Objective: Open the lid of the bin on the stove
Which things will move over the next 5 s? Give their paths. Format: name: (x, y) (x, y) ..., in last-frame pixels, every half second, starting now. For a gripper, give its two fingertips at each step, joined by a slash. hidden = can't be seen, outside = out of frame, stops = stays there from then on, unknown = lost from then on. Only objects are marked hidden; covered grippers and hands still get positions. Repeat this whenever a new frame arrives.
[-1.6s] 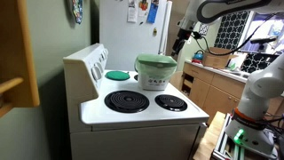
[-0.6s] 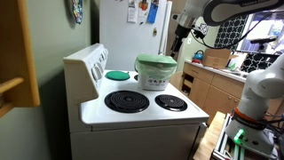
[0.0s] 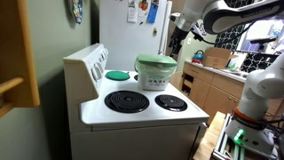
green bin lid: (157, 60) (157, 60) (157, 60) (157, 60) (157, 60) (157, 60) (157, 60) (157, 59) (159, 51) (159, 44) (158, 42)
gripper: (170, 47)/(171, 56) (163, 49)/(166, 62) (163, 54)/(165, 66) (163, 57)/(163, 69) (162, 55)/(161, 68) (161, 55)/(160, 68) (161, 55)/(159, 68) (161, 54)/(159, 66) (164, 41)/(162, 54) (166, 27)/(163, 40) (166, 21)/(161, 32)

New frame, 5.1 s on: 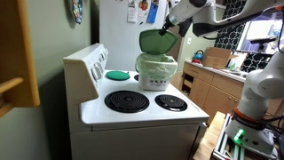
green bin lid: (158, 42) (157, 41) (157, 41) (157, 42) (157, 41) (156, 41) (155, 41) (154, 40) (149, 49) (148, 58) (147, 68)
gripper: (166, 21)/(160, 32) (166, 24)/(159, 33) (166, 25)/(159, 34) (167, 25)/(161, 35) (168, 23)/(161, 33) (168, 22)/(159, 30) (167, 21)/(157, 29) (167, 19)/(157, 26) (165, 20)/(156, 28) (165, 18)/(157, 28) (165, 19)/(158, 28)

